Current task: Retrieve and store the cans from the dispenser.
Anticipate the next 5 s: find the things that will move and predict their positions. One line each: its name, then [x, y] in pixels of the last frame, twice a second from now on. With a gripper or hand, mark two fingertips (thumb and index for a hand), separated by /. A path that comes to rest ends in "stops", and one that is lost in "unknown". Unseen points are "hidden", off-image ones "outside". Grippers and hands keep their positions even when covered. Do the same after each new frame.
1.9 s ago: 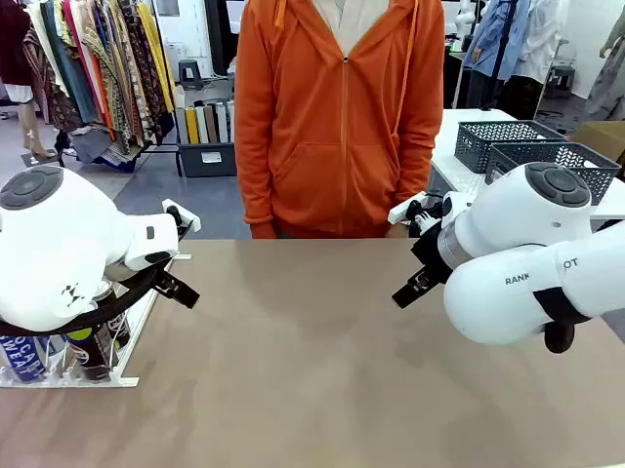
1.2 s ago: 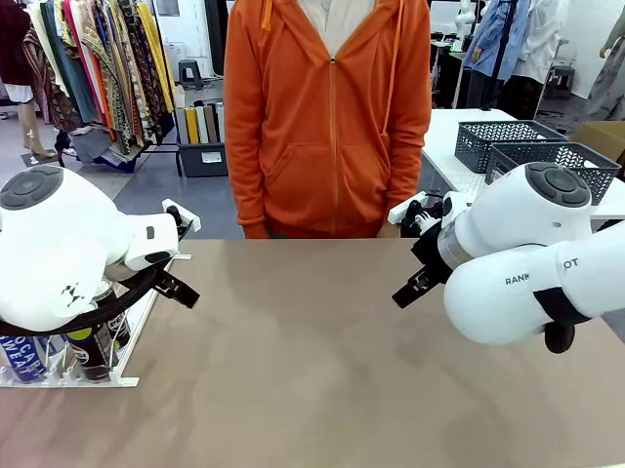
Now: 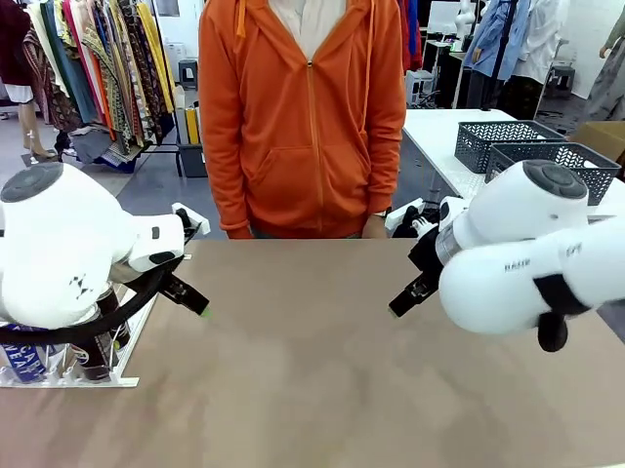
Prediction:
dark gray plastic basket: [551, 174] [551, 174] [551, 174] [551, 174] [563, 181] [565, 211] [529, 259] [509, 289] stops
hand on the left: outside outside outside outside [527, 167]/[542, 182] [508, 182]/[522, 197] [460, 206]/[464, 225] [427, 218]/[425, 242] [342, 233]/[333, 246] outside outside
hand on the right: [362, 238]/[369, 251] [398, 222]/[405, 233] [433, 206]/[441, 216] [469, 171]/[477, 173] [502, 152]/[511, 146] [510, 170]/[524, 164] [490, 196]/[515, 198] [494, 209]/[505, 216] [421, 229]/[427, 239] [387, 237]/[396, 249] [383, 240]/[391, 252]
robot's left gripper: [201, 309]/[170, 288] [174, 262]/[149, 271] outside outside outside outside outside outside [7, 294]/outside [27, 317]/outside [33, 331]/outside
robot's right gripper: [428, 288]/[397, 310] [461, 280]/[440, 265] outside outside outside stops

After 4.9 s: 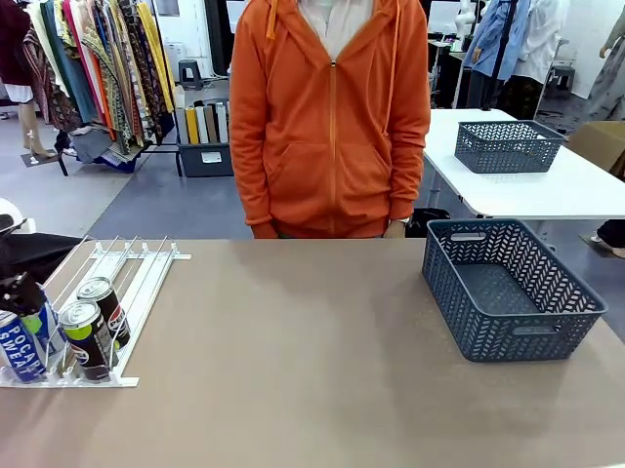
blue Pocari Sweat can: [19, 343] [19, 343] [18, 344] [11, 330] [1, 308] hidden hidden [148, 241] [328, 309] [325, 313] [323, 318]
blue Pocari Sweat can: [37, 319] [37, 319] [37, 319] [33, 324] [24, 337] [19, 343] stops
hand on the right: [383, 240]/[391, 252] [386, 241]/[393, 253] [391, 238]/[399, 250] [399, 237]/[407, 249] [407, 238]/[414, 250] stops
robot's left gripper: [33, 330]/outside [33, 329]/outside [28, 330]/outside [21, 319]/outside outside outside outside [189, 203]/[160, 194] [337, 299]/[315, 284] [338, 314]/[318, 298] [337, 313]/[315, 294]

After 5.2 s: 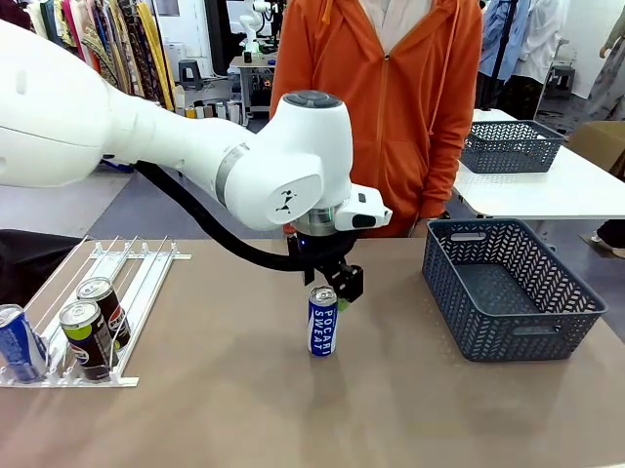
blue Pocari Sweat can: [322, 321] [322, 321] [322, 321] [326, 316] [372, 289] [470, 247] [498, 249] [502, 254] stops
hand on the left: outside outside [341, 279]/[340, 294] [345, 282]/[337, 294] [388, 261]/[385, 268] [480, 220]/[494, 216] [504, 221]/[522, 220] [444, 217]/[453, 221] [357, 211]/[353, 219] [336, 236]/[331, 248] outside
hand on the right: [409, 239]/[416, 251] [405, 238]/[413, 250] [404, 234]/[412, 245] [404, 233]/[412, 243] [412, 232]/[419, 242] [425, 230]/[430, 240] outside outside [447, 222]/[454, 235] [449, 223]/[456, 237] outside
robot's left gripper: [341, 308]/[312, 285] [309, 254]/[270, 231] [57, 210]/[50, 214] outside outside outside outside outside outside [30, 318]/outside [40, 330]/outside

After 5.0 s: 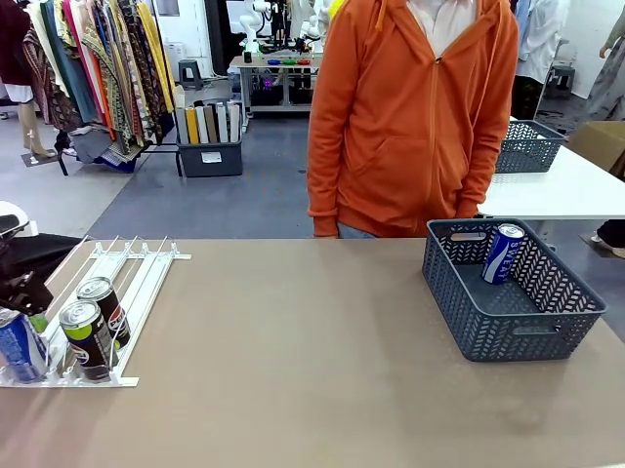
blue Pocari Sweat can: [19, 343] [19, 345] [19, 346] [9, 325] hidden hidden [114, 205] [213, 260] [289, 306] [306, 321] [310, 321]
robot's left gripper: [40, 330]/outside [37, 332]/outside [32, 335]/outside [16, 315]/outside outside outside [13, 209]/outside [233, 245]/[206, 239] [317, 319]/[297, 304] [316, 322]/[296, 307] [322, 317]/[294, 295]

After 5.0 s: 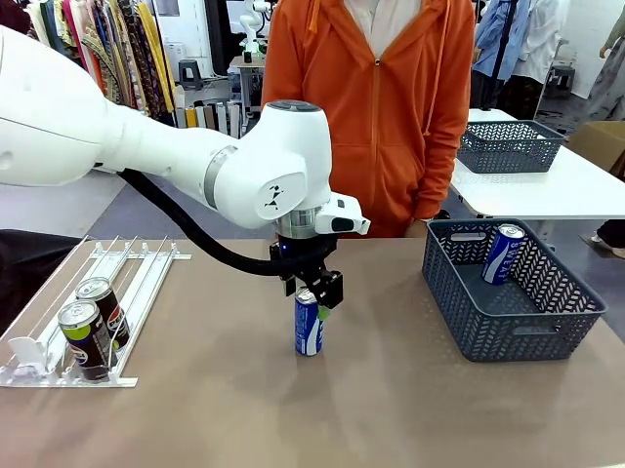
blue Pocari Sweat can: [310, 321] [310, 321] [312, 318] [350, 299] [443, 257] [462, 255] stops
hand on the left: outside [324, 221]/[317, 230] [327, 263]/[322, 277] [365, 272]/[365, 286] [454, 233]/[464, 238] [424, 217]/[430, 224] [346, 212]/[339, 220] [327, 242]/[320, 254] outside [388, 221]/[381, 230] [428, 224]/[424, 257]
hand on the right: [404, 238]/[412, 250] [403, 239]/[411, 251] [405, 236]/[413, 248] [409, 235]/[417, 246] [416, 235]/[423, 246] [421, 233]/[428, 245] [431, 229]/[438, 241] [444, 224]/[451, 238] outside [439, 217]/[453, 224] [477, 216]/[500, 224]
robot's left gripper: [322, 317]/[294, 295] [317, 275]/[281, 254] [169, 209]/[139, 215] outside outside outside outside [64, 249]/[15, 264] [111, 272]/[56, 285] [108, 269]/[53, 282] [92, 302]/[31, 307]

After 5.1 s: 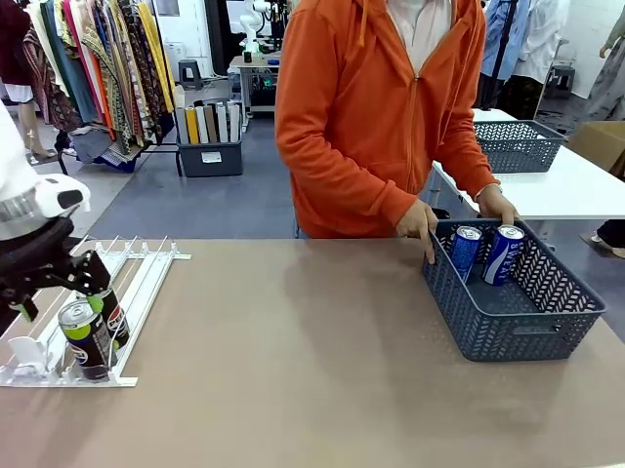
blue Pocari Sweat can: [502, 254] [509, 222] [517, 187] [516, 175] [516, 165] stops
blue Pocari Sweat can: [462, 255] [485, 229] [514, 196] [523, 183] [531, 173] stops
black Pepsi can: [89, 340] [89, 340] [89, 339] [88, 335] [78, 324] [32, 283] [30, 260] [133, 272] [235, 284] [302, 297] [312, 308]
black Pepsi can: [104, 314] [104, 314] [104, 314] [104, 314] [102, 319] [90, 340] stops
dark gray plastic basket: [510, 290] [533, 255] [555, 208] [555, 190] [555, 176] stops
hand on the left: [436, 224]/[433, 262] [458, 206]/[469, 235] [487, 187]/[501, 208] [475, 197]/[478, 212] [465, 206]/[459, 215] outside [323, 238]/[317, 251] outside outside outside outside
hand on the right: [484, 215]/[509, 224] [479, 194]/[505, 200] [479, 174]/[497, 180] [466, 178]/[482, 186] [450, 192]/[464, 202] [430, 236]/[439, 247] [437, 236]/[447, 246] [435, 235]/[444, 244] [433, 234]/[441, 242] [432, 233]/[439, 241] outside
robot's left gripper: [96, 309]/[36, 315] [112, 318]/[55, 327] [113, 320]/[67, 327] [107, 323]/[70, 329] [101, 310]/[62, 315] [36, 260]/outside outside [24, 234]/outside [245, 247]/[213, 246] [319, 293]/[292, 281] [330, 302]/[304, 289]

